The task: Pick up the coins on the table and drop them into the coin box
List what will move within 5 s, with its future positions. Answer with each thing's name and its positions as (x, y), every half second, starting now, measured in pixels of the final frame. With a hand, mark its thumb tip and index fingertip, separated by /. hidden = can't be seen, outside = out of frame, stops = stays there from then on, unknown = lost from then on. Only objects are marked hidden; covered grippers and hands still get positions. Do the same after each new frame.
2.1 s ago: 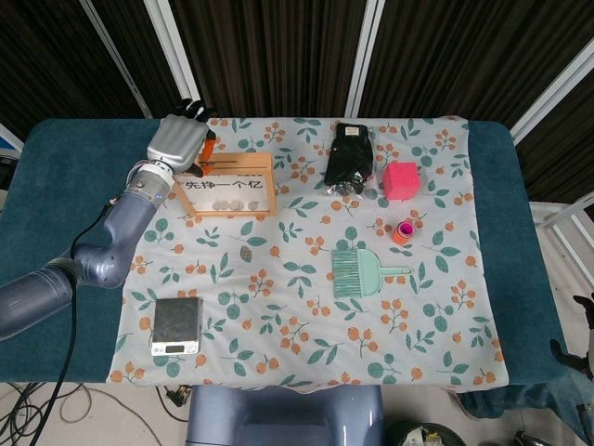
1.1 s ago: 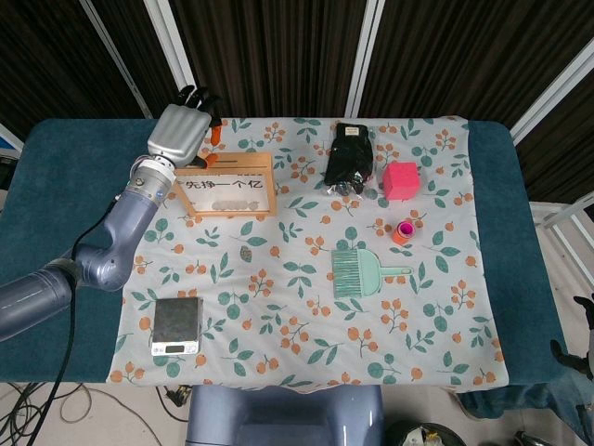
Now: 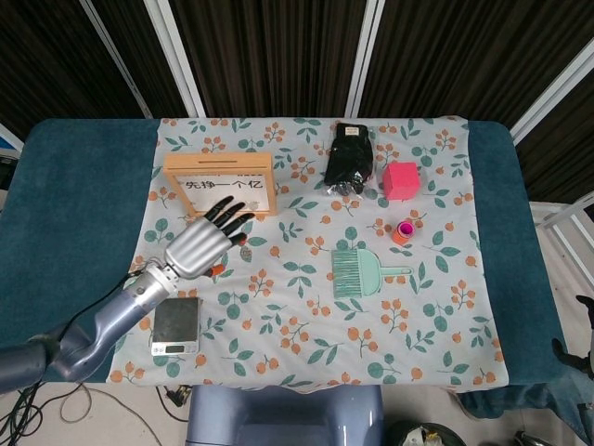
left robot hand: (224, 268)/(242, 245) (255, 268)/(284, 248) (252, 257)/(282, 239) (245, 250)/(268, 231) (248, 254)/(266, 238) (248, 256)/(263, 245) (247, 257)/(260, 248) (247, 257)/(258, 248) (245, 257)/(256, 248) (243, 257)/(253, 248) (241, 256)/(251, 246)
right robot hand: (555, 339)/(576, 296) (556, 340)/(578, 297) (557, 340)/(580, 298) (560, 341)/(581, 298) (560, 341)/(582, 300) (560, 342)/(584, 300) (562, 342)/(586, 300) stops

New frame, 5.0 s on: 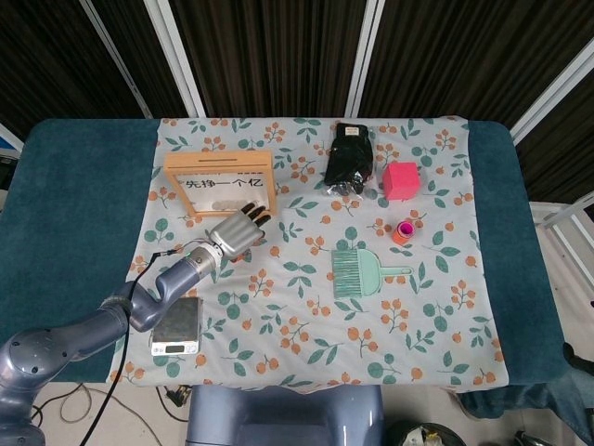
left robot hand: (241, 256)/(251, 246) (242, 257)/(252, 249) (242, 258)/(251, 251) (242, 258)/(248, 253) (243, 257)/(247, 255) (244, 257)/(248, 255) (265, 271)/(266, 269) (303, 250)/(302, 246) (295, 194)/(293, 190) (255, 166)/(252, 162) (234, 158)/(232, 155)
right robot hand: (566, 343)/(590, 302) (567, 344)/(591, 303) (567, 345)/(592, 304) (567, 345)/(591, 306) (566, 346)/(588, 309) (566, 347)/(585, 311) (567, 347)/(588, 312) (568, 347)/(591, 312) (569, 348)/(592, 312) (570, 345)/(591, 310) (563, 338)/(578, 300)

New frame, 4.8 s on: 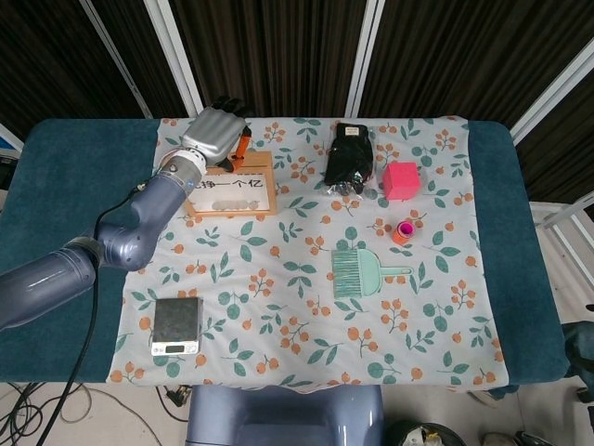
left robot hand: (241, 159)/(239, 156) (220, 155)/(218, 153) (217, 158)/(214, 156) (216, 160)/(213, 158) (218, 161)/(214, 158) stops
right robot hand: (569, 343)/(587, 307) (550, 327)/(561, 286) (545, 329)/(556, 283) (549, 329)/(562, 282) (551, 328)/(567, 282) (553, 328)/(569, 282) (554, 328)/(571, 282) (556, 327)/(573, 282) (558, 327)/(576, 282) stops

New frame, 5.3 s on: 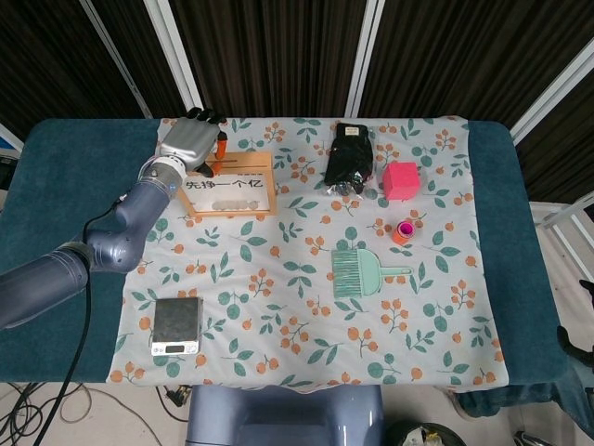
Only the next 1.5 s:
left robot hand: (221, 164)/(219, 158) (215, 162)/(219, 151) (174, 188)/(183, 167) (107, 258)/(115, 218)
right robot hand: (561, 326)/(580, 281) (559, 326)/(578, 280) (554, 323)/(570, 276) (548, 322)/(562, 274)

